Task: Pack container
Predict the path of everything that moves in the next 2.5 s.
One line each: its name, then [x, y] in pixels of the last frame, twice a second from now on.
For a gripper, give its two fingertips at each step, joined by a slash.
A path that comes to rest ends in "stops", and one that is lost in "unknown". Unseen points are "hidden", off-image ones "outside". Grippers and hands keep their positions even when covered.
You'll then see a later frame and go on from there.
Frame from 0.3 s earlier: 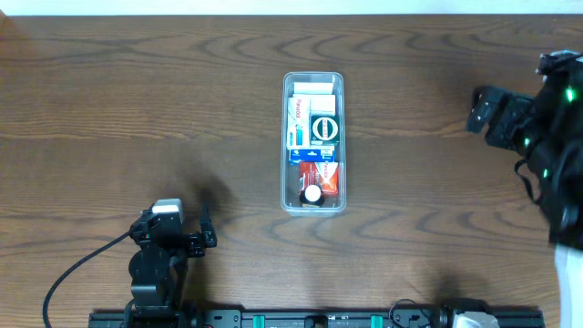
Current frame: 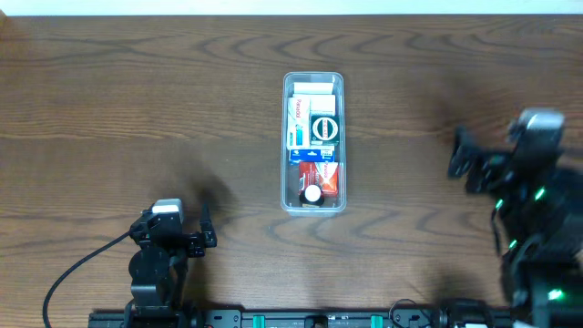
robot's right gripper: [453, 135]/[512, 141] [434, 186]/[486, 189] [427, 188]/[476, 190] stops

